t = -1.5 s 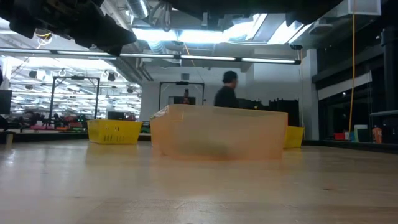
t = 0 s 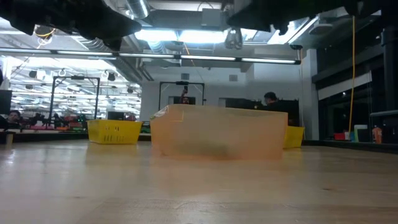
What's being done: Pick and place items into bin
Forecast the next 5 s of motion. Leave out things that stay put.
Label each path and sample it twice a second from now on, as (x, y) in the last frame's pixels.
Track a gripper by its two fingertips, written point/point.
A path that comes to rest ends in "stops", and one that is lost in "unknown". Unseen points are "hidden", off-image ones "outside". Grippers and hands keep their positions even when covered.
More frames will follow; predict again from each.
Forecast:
coiled white cable: (231, 29) (246, 48) (261, 68) (270, 82) (278, 96) (285, 110) (285, 122) hidden hidden hidden hidden
robot's left gripper: (140, 28)/(140, 28) (142, 31)/(142, 31) (140, 39)/(140, 39) (139, 41)/(139, 41) (139, 41)/(139, 41) (140, 41)/(139, 41) (140, 41)/(139, 41) (140, 41)/(139, 41) (139, 41)/(139, 41) (141, 40)/(141, 40) (144, 29)/(144, 29)
robot's right gripper: (228, 22)/(228, 22) (258, 41)/(259, 41) (253, 59)/(254, 59) (273, 86)/(274, 86) (279, 94)/(280, 94) (279, 107)/(280, 107) (277, 120)/(278, 120) (276, 119)/(280, 120) (271, 116)/(278, 118) (264, 113)/(264, 113) (239, 74)/(239, 74)

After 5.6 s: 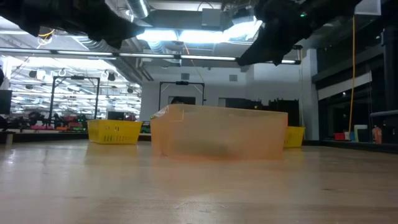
robot's left gripper: (143, 30)/(143, 30) (123, 24)/(123, 24) (109, 31)/(109, 31) (107, 39)/(107, 39) (111, 47)/(111, 47) (111, 60)/(111, 60) stops
robot's right gripper: (238, 66)/(238, 66) (258, 38)/(258, 38) (271, 29)/(271, 29) (283, 27)/(283, 27) (301, 19)/(301, 19) (318, 38)/(318, 38) (327, 44)/(327, 44) (327, 54)/(327, 54) (326, 58)/(326, 58) stops

